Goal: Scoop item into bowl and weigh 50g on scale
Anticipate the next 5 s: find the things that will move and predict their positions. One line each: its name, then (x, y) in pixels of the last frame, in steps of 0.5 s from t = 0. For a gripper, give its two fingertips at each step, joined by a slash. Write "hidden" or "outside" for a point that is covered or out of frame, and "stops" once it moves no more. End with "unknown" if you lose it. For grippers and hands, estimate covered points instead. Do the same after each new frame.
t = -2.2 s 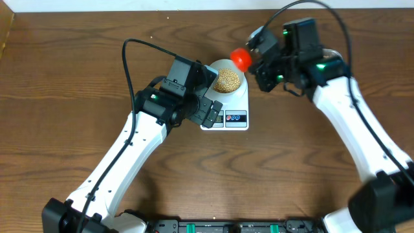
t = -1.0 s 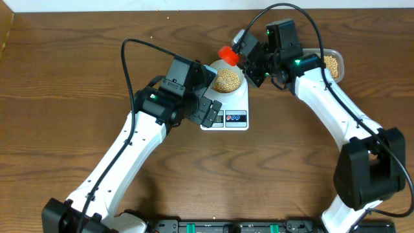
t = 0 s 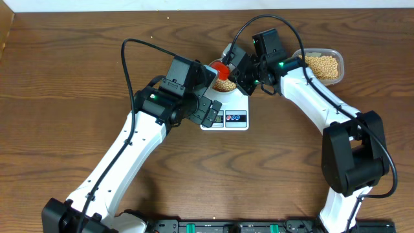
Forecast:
red plastic scoop: (223, 72) (224, 75) (224, 74) (233, 69) (231, 72) (229, 74) (227, 75) (226, 76) (227, 75) (228, 73) (229, 70)
robot's right gripper: (230, 78)/(230, 78) (231, 83)/(231, 83) (232, 81)/(232, 81) (240, 75)/(240, 75) (236, 80)/(236, 80) (235, 82)/(235, 82) (232, 84)/(232, 84) (232, 84)/(232, 84) (230, 85)/(230, 85) (239, 78)/(239, 78) (237, 77)/(237, 77)

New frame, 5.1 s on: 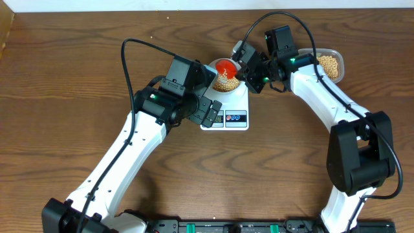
red plastic scoop: (230, 70) (230, 63) (241, 57) (269, 50) (296, 42) (320, 44) (329, 52) (324, 58) (321, 58) (326, 68) (323, 66)
robot's right gripper: (237, 76)/(237, 76) (237, 72)/(237, 72) (243, 61)/(243, 61) (275, 37)/(275, 37) (310, 37)/(310, 37) (327, 53)/(327, 53) (330, 63)/(330, 63) (326, 67)/(326, 67) (320, 57)/(324, 58) (321, 51)/(332, 60) (321, 47)/(332, 57)

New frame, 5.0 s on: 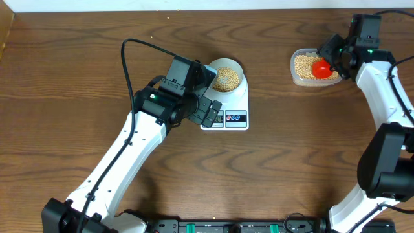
red plastic scoop: (323, 66) (321, 67) (314, 73) stops
robot's right gripper: (321, 47)/(332, 57) (319, 44)/(338, 62) (327, 41)/(352, 55) (341, 39)/(373, 48) (354, 43)/(392, 53) (363, 43)/(407, 49) (352, 69)/(399, 72) (339, 108)/(381, 110) (331, 118)/(371, 120) (320, 126)/(355, 129) (317, 128)/(352, 131)

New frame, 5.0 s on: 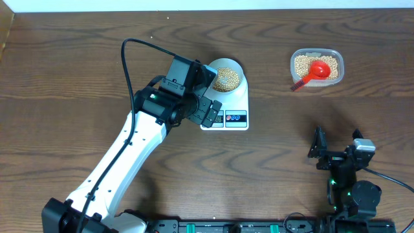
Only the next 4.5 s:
robot's left gripper: (189, 93)/(216, 109) (189, 93)/(216, 109) (189, 93)/(216, 109) (180, 98)/(204, 110) (151, 103)/(184, 115) (136, 124)/(170, 132) (137, 129)/(170, 136) stops

